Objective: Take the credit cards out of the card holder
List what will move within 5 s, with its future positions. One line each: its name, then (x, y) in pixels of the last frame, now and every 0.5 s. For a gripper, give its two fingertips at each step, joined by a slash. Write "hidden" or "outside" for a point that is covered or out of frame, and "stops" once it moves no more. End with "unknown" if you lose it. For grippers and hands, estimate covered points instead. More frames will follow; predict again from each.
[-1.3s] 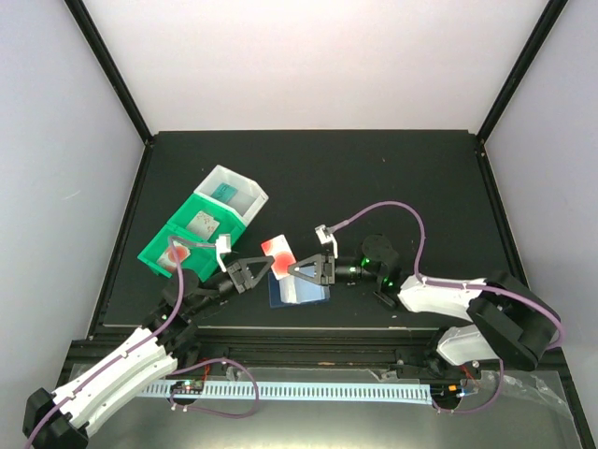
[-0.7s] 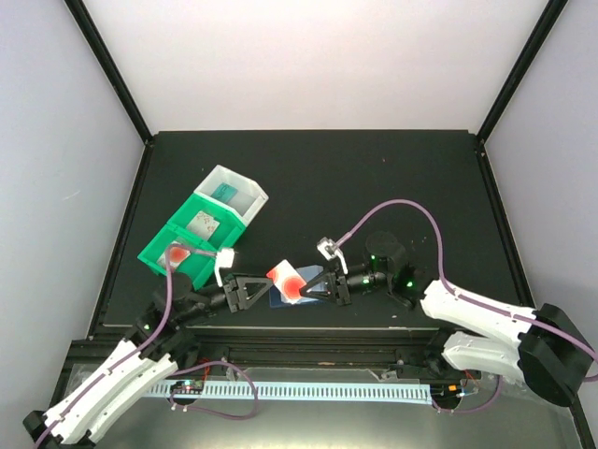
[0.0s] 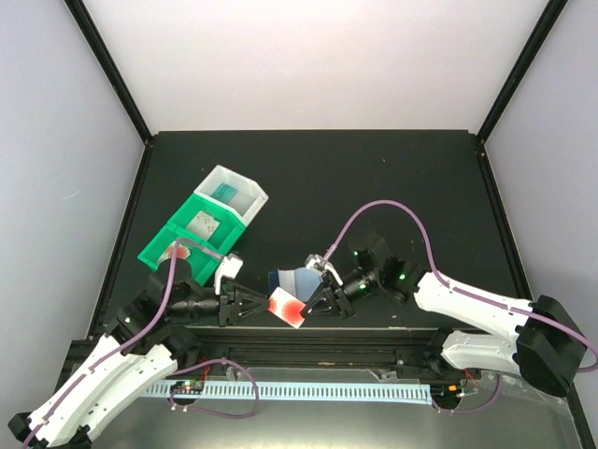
white card with red circles: (288, 308) (287, 311) (283, 311) (282, 310) (284, 305) (280, 273) (252, 244) (212, 238) (178, 246) hidden hidden
robot's left gripper: (266, 300)/(269, 304) (268, 300)/(271, 305) (265, 295)/(268, 300) (269, 302)/(270, 303) (271, 300)/(271, 300) (266, 272)/(267, 272) (241, 246)/(241, 246) (205, 242)/(206, 241) (173, 249)/(174, 249) (167, 256)/(167, 255) (170, 256)/(171, 255)
robot's right gripper: (302, 315)/(302, 314) (301, 318)/(301, 318) (300, 318)/(300, 318) (298, 316)/(298, 316) (297, 315)/(297, 304) (297, 307)/(304, 287) (300, 300)/(314, 282) (316, 281)/(337, 263) (317, 284)/(338, 266) (316, 286)/(335, 269) (313, 287)/(331, 270)

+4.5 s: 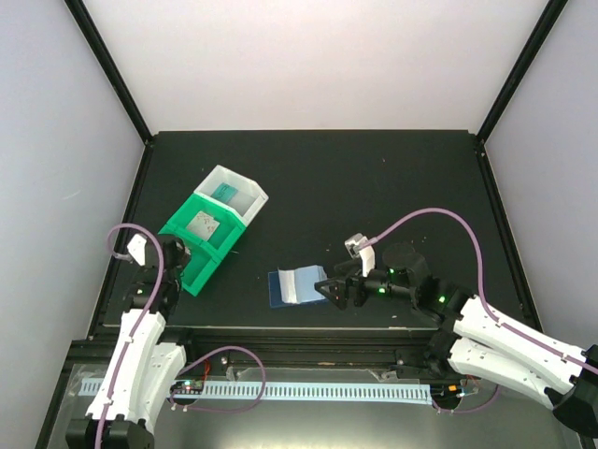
robot's left gripper: (167, 256)/(168, 255) (170, 256)/(171, 255) (167, 254)/(168, 253) (166, 257)/(167, 256) (162, 260)/(165, 254) (148, 267)/(165, 238) (157, 247)/(186, 224) (205, 247)/(228, 238) (246, 260)/(264, 265) (240, 242)/(259, 258) (229, 235)/(252, 250)
robot's right gripper: (316, 286)/(335, 269) (313, 287)/(331, 270) (309, 287)/(326, 271) (307, 287)/(325, 272) (309, 289)/(327, 274) (312, 290)/(330, 274) (314, 279)/(336, 267) (321, 260)/(350, 256) (334, 252)/(366, 250) (347, 237)/(378, 232) (347, 240)/(375, 232)

